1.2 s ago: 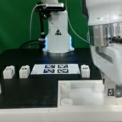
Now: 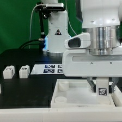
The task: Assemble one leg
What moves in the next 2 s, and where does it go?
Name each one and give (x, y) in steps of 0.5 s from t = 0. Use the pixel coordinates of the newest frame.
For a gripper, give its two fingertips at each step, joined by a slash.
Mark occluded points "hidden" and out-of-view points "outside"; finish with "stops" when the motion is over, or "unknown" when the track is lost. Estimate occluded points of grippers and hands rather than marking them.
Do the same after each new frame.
white table leg with marker tags: (103, 90) (104, 90) (106, 91) (104, 90) (106, 90)
robot gripper: (110, 92)/(94, 92) (110, 95)/(99, 92) (108, 98)/(104, 92) (103, 98)/(105, 92) (101, 88)/(104, 80)

